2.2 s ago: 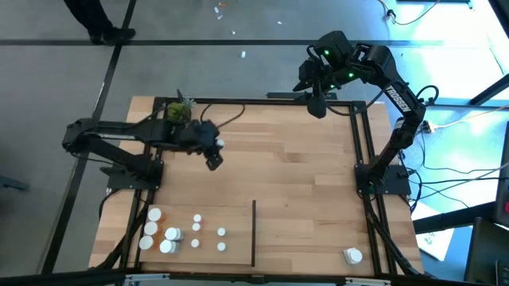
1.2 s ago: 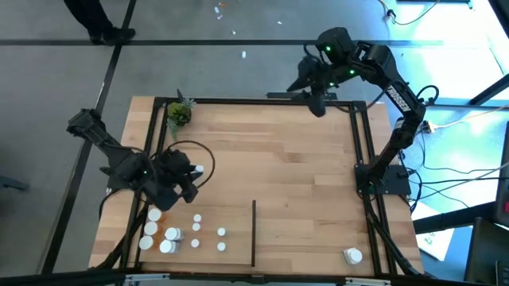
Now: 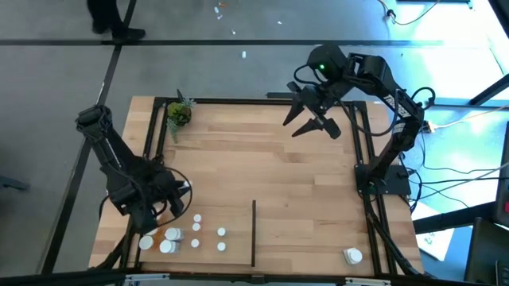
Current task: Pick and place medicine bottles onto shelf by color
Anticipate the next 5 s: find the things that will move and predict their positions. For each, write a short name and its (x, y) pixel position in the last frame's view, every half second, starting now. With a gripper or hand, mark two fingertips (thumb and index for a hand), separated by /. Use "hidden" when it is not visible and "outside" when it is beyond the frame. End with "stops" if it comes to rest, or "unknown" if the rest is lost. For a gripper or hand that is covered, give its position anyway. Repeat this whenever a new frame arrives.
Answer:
small white-capped medicine bottle: (186, 184) (199, 190) (212, 195) (219, 190) (222, 189) (223, 200) (224, 207) (227, 207) (227, 208) stops
human hand: outside outside outside outside outside outside (244, 44)/(240, 49) (236, 32)/(234, 37) outside outside outside
robot's left gripper: (188, 184)/(191, 187) (194, 193)/(196, 197) (215, 195)/(216, 199) (221, 190)/(221, 194) (224, 189)/(223, 193) (224, 201)/(222, 205) (228, 209)/(225, 212) (230, 208)/(227, 211) (230, 207)/(227, 210) (230, 211)/(227, 214) (230, 214)/(227, 217)

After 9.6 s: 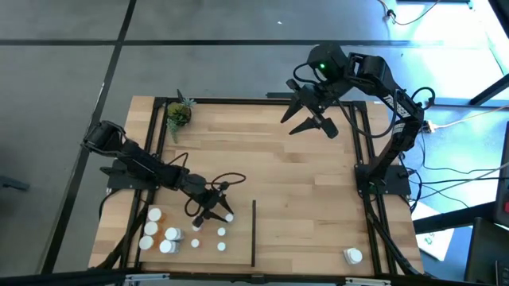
robot's left gripper: (233, 215)/(228, 222) (234, 215)/(229, 223) (233, 215)/(227, 222) (238, 197)/(234, 206) (243, 180)/(241, 189) (234, 172)/(232, 181) (224, 172)/(223, 180) stops
robot's right gripper: (289, 133)/(282, 123) (289, 133)/(282, 123) (289, 133)/(282, 123) (289, 133)/(282, 123) (289, 133)/(282, 123) (289, 133)/(281, 123) (285, 131)/(278, 120) (297, 147)/(295, 138) (313, 189)/(317, 182) (346, 220)/(354, 214) (360, 237)/(367, 230)

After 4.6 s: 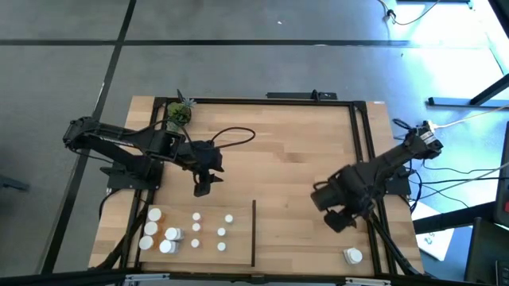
robot's right gripper: (353, 226)/(362, 219) (359, 237)/(366, 229) (355, 246)/(363, 239) (353, 245)/(361, 239) (349, 243)/(356, 237) (346, 243)/(354, 237) (339, 238)/(347, 233) (338, 237)/(350, 232) (336, 242)/(350, 235) (348, 253)/(363, 249) (350, 256)/(365, 252)

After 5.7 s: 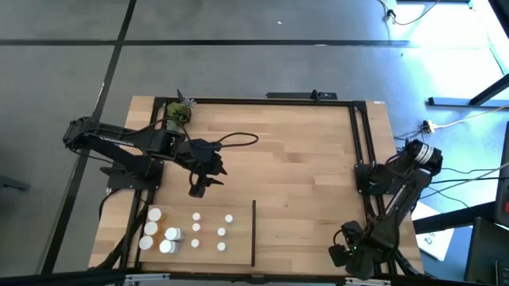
robot's left gripper: (226, 175)/(223, 184) (227, 175)/(223, 184) (227, 175)/(223, 184) (227, 175)/(223, 184) (228, 171)/(226, 179) (225, 166)/(224, 175) (204, 158)/(202, 167) (200, 157)/(198, 166) (198, 158)/(196, 167) (196, 159)/(194, 168) (201, 161)/(199, 170)
robot's right gripper: (347, 258)/(362, 254) (346, 258)/(361, 254) (346, 255)/(353, 252) (330, 239)/(336, 234) (312, 210)/(317, 204) (286, 175)/(288, 168) (253, 166)/(254, 159) (245, 170)/(245, 163) (244, 170)/(244, 161) (242, 164)/(243, 154) (248, 156)/(248, 145)

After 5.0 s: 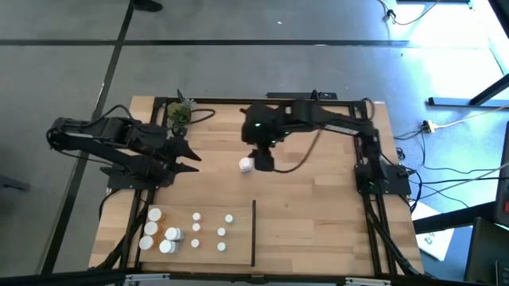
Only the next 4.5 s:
robot's left gripper: (201, 161)/(199, 170) (216, 152)/(217, 160) (228, 149)/(230, 157) (232, 149)/(234, 157) (233, 152)/(235, 160) (235, 146)/(239, 158) (244, 153)/(247, 166) stops
robot's right gripper: (248, 156)/(248, 145) (272, 144)/(271, 131) (276, 153)/(275, 140) stops

